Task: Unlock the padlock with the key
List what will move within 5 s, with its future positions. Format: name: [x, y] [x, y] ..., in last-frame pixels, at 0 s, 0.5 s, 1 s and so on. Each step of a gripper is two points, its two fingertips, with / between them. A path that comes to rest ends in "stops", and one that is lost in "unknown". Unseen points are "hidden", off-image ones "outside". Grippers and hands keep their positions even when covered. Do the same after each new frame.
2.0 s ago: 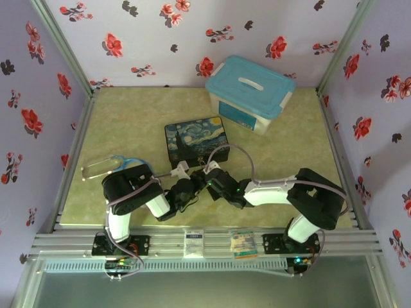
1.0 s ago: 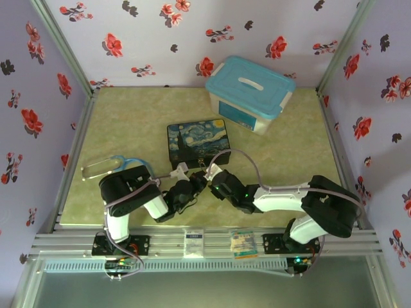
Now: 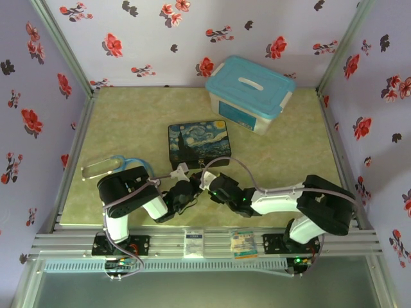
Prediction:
robot's left gripper: [208, 174]/[209, 173] [207, 173]/[208, 173] [208, 175]/[209, 175] [199, 182]/[201, 179] [205, 172]/[210, 169] [210, 175]/[214, 173] [209, 176]/[215, 174] [210, 173]/[217, 172] [212, 173]/[223, 174] [204, 176]/[216, 178] [204, 179]/[212, 180]
robot's right gripper: [213, 185]/[219, 177] [211, 178]/[212, 176] [213, 180]/[213, 180] [214, 183]/[215, 183] [212, 184]/[213, 184] [213, 184]/[214, 184] [213, 184]/[214, 184] [223, 180]/[228, 179] [236, 176]/[242, 176] stops

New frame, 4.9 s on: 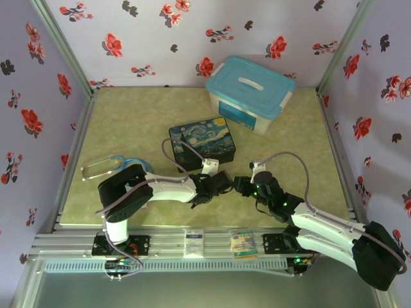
Starry Night tin box: [202, 144] [202, 144] [202, 144] [202, 144] [202, 144] [202, 144] [202, 144] [202, 144] [202, 143] [199, 139] [195, 139]
brass padlock: hidden hidden hidden [207, 173] [206, 173] [206, 173] [206, 173] [207, 174] [207, 171] [206, 164] [203, 161]
robot's left gripper: [204, 178]/[212, 179] [204, 177]/[212, 179] [201, 172]/[214, 174] [175, 157]/[190, 156] [170, 155]/[186, 154] [170, 158]/[185, 158] [170, 158]/[185, 157] [170, 156]/[186, 156] [180, 147]/[194, 149] [182, 149]/[193, 151] [180, 151]/[191, 154]
robot's right gripper: [236, 177]/[242, 177] [236, 177]/[242, 177] [234, 176]/[245, 177] [210, 173]/[222, 174] [203, 176]/[215, 176] [202, 178]/[214, 178] [205, 179]/[214, 179] [206, 178]/[214, 178] [208, 176]/[213, 177] [200, 168]/[203, 171] [201, 166]/[204, 169]

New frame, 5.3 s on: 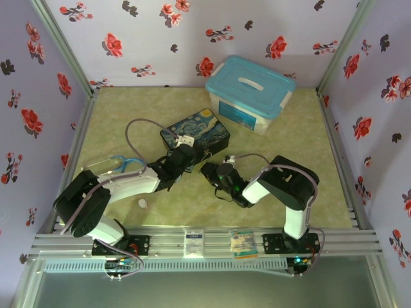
Starry Night tin box: [195, 139] [193, 137] [193, 137] [194, 137] [195, 137] [194, 136] [191, 134] [191, 134] [191, 134] [190, 133] [187, 129]
brass padlock: [204, 160] [204, 158] [202, 160] [200, 161] hidden hidden [203, 154] [208, 150] [213, 146] [219, 150] [225, 167]
small key: [200, 171] [198, 167] hidden hidden hidden hidden [198, 162] [203, 158] [208, 153] [214, 157] [222, 175]
robot's left gripper: [180, 151]/[191, 154] [179, 152]/[190, 156] [178, 152]/[190, 156] [164, 148]/[182, 147] [159, 147]/[177, 142] [163, 142]/[175, 140] [163, 142]/[174, 140] [163, 143]/[174, 141] [163, 143]/[174, 142] [161, 142]/[173, 141] [152, 131]/[166, 127]
robot's right gripper: [203, 165]/[206, 168] [209, 156]/[210, 158] [207, 160]/[216, 164] [201, 170]/[213, 168] [198, 170]/[211, 166] [196, 162]/[201, 160] [205, 160]/[206, 160] [206, 158]/[206, 158] [211, 148]/[211, 148] [218, 146]/[218, 147] [223, 171]/[223, 172]

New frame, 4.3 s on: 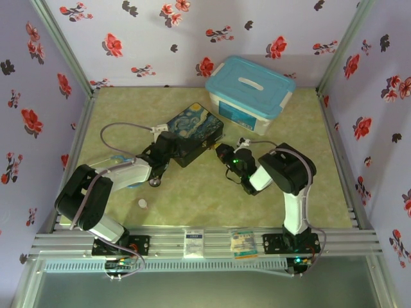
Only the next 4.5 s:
Starry Night tin box: [191, 134] [188, 130] [185, 127] [185, 126] [185, 126] [185, 125] [183, 123] [182, 119] stops
brass padlock: [216, 143] [222, 160] [228, 177] [235, 180] stops
small key: [211, 150] [219, 168] [228, 186] [235, 191] stops
robot's left gripper: [162, 144]/[174, 142] [156, 136]/[169, 133] [140, 123]/[157, 118] [144, 128]/[162, 124] [157, 159]/[179, 157] [154, 156]/[176, 153] [136, 150]/[157, 145] [123, 147]/[144, 140] [109, 140]/[132, 136] [111, 148]/[133, 145]
robot's right gripper: [217, 145]/[218, 145] [219, 160]/[219, 161] [231, 182]/[232, 182] [236, 181]/[241, 182] [243, 169]/[258, 170] [280, 149]/[301, 158] [295, 150]/[315, 162] [294, 147]/[314, 158] [286, 141]/[307, 148] [282, 140]/[304, 146]

